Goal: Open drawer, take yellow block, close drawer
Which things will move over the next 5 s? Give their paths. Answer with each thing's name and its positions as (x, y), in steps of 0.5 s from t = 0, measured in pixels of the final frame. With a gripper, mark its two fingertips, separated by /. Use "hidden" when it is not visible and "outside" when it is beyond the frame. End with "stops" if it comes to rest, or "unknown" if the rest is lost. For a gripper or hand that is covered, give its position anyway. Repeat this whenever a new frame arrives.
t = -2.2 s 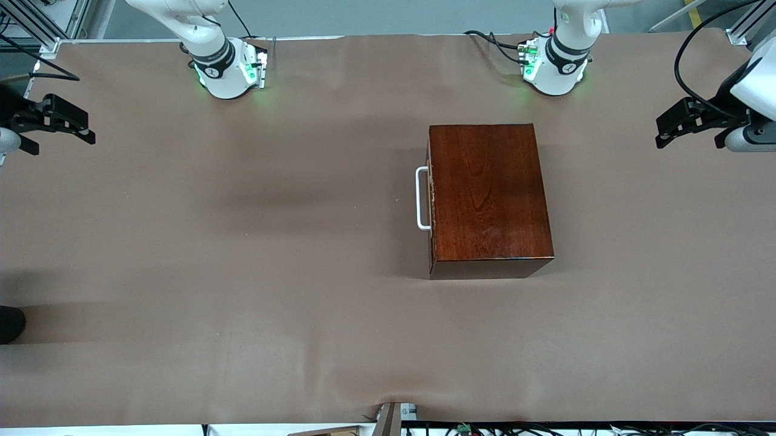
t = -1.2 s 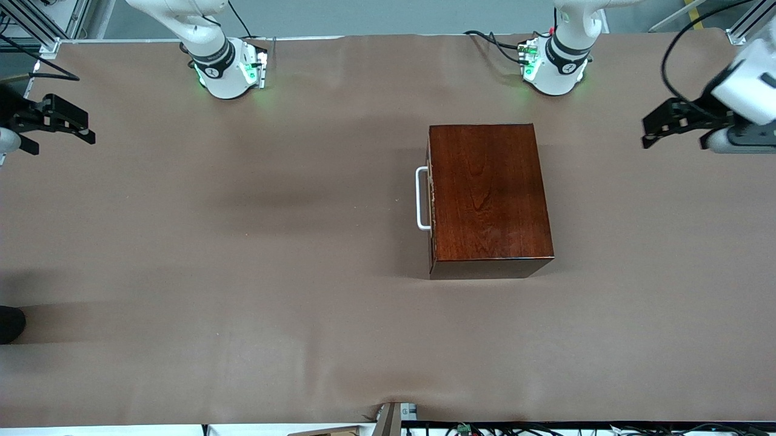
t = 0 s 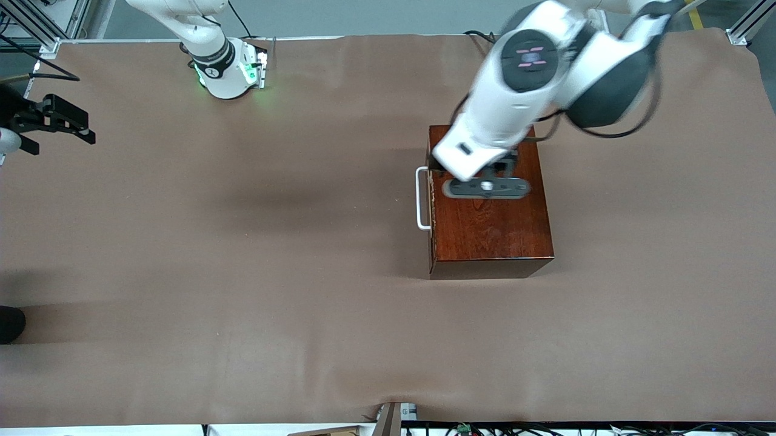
wooden drawer with white handle: (479, 200) (479, 200) (479, 200) (479, 200) (479, 200) (479, 200) (478, 200) (474, 200) (466, 200) (455, 200) (445, 201)
robot's left gripper: (443, 173)/(487, 174) (398, 186)/(438, 182) (380, 184)/(415, 180) (383, 190)/(416, 186) (388, 194)/(419, 191) (389, 195)/(420, 192) (388, 198)/(419, 192) (384, 202)/(415, 193) (372, 201)/(404, 192) (364, 201)/(396, 192) (354, 201)/(386, 192)

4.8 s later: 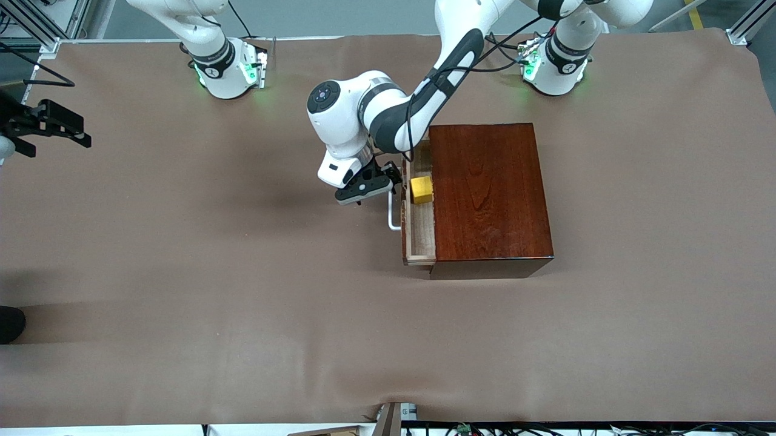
wooden drawer with white handle: (451, 201) (438, 201) (429, 201) stops
yellow block: (422, 189) (408, 189) (399, 190) stops
robot's left gripper: (360, 202)/(392, 192) (346, 201)/(378, 191) (336, 198)/(369, 189) (335, 197)/(368, 188) (341, 184)/(378, 171) (415, 176)/(460, 162) (543, 164)/(596, 154) (665, 156)/(719, 147) (672, 145)/(725, 137) (647, 141)/(697, 136) (634, 139)/(685, 136)
robot's right gripper: (36, 152)/(88, 143) (37, 152)/(88, 143) (37, 152)/(89, 143) (37, 152)/(89, 143) (51, 152)/(99, 149) (88, 147)/(130, 156) (130, 137)/(167, 156) (172, 134)/(204, 161) (231, 134)/(257, 167) (301, 140)/(319, 176) (352, 149)/(361, 186)

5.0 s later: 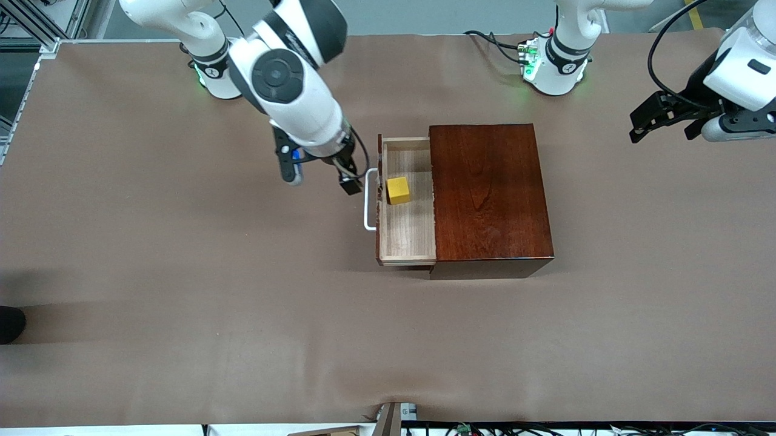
yellow block: (398, 190) (398, 190) (398, 190) (398, 190) (398, 190) (396, 192) (393, 197) (382, 202) (341, 215) (266, 234) (223, 236)
robot's left gripper: (634, 139)/(685, 136) (632, 138)/(686, 137) (634, 138)/(689, 137) (639, 139)/(692, 137) (640, 138)/(694, 136) (647, 139)/(700, 135) (647, 139)/(700, 136) (588, 136)/(638, 130) (497, 150)/(541, 138) (419, 173)/(456, 155) (351, 199)/(381, 178)
robot's right gripper: (349, 148)/(358, 185) (376, 159)/(383, 195) (395, 169)/(402, 202) (396, 169)/(404, 202) (395, 168)/(403, 199) (396, 178)/(401, 197) (398, 185)/(402, 205) (381, 189)/(387, 209) (336, 204)/(347, 223) (254, 229)/(270, 245) (209, 234)/(228, 245)

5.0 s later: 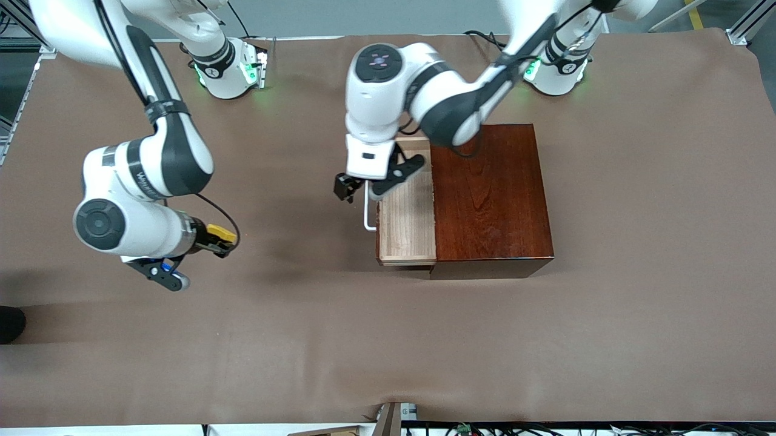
wooden drawer with white handle: (428, 201) (428, 201) (428, 201) (435, 201) (445, 201) (456, 201) (473, 200) stops
yellow block: (219, 236) (184, 237) (174, 238) stops
robot's left gripper: (348, 200)/(378, 179) (323, 205)/(348, 185) (334, 213)/(355, 191) (344, 213)/(361, 188) (367, 217)/(380, 188) (378, 216)/(389, 186) (398, 214)/(407, 183) (405, 213)/(413, 181) (396, 209)/(411, 178) (411, 201)/(436, 170) (472, 202)/(506, 172)
robot's right gripper: (206, 234)/(225, 245) (172, 236)/(191, 241) (161, 240)/(179, 242) (161, 237)/(178, 239) (165, 235)/(182, 237) (157, 234)/(186, 237) (135, 234)/(168, 236) (102, 222)/(141, 222) (81, 187)/(127, 184) (67, 156)/(117, 153) (76, 142)/(126, 137)

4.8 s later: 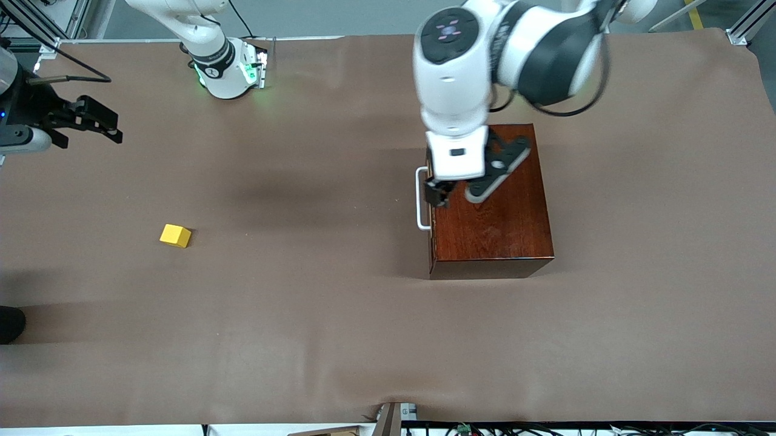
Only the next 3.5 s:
robot's left gripper: (444, 205)/(474, 174) (518, 195)/(556, 166) (636, 187)/(680, 161) (688, 167)/(741, 152) (675, 147)/(733, 145) (639, 145)/(694, 149) stops
robot's right gripper: (69, 144)/(119, 139) (80, 144)/(128, 138) (59, 147)/(113, 142) (52, 158)/(106, 151) stops

